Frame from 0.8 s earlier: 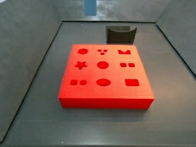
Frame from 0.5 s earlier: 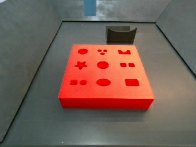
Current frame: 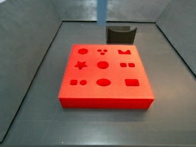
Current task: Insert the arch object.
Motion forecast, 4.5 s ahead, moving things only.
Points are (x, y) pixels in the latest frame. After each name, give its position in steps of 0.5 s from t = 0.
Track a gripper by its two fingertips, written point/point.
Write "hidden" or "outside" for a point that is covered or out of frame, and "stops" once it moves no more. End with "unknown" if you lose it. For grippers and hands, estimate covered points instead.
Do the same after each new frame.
blue arch peg: (102, 9) (113, 19) (118, 27) (122, 30) (127, 29) (131, 29) (130, 31) (125, 37) (127, 37) (123, 43)
gripper: outside (122, 12)/(108, 12) (127, 25)/(115, 23) (127, 27)/(117, 24) (135, 30)/(127, 27) (135, 28)/(130, 23) (132, 30)/(130, 24) (126, 37)/(125, 32) (128, 39)/(127, 33) (124, 43)/(123, 38)

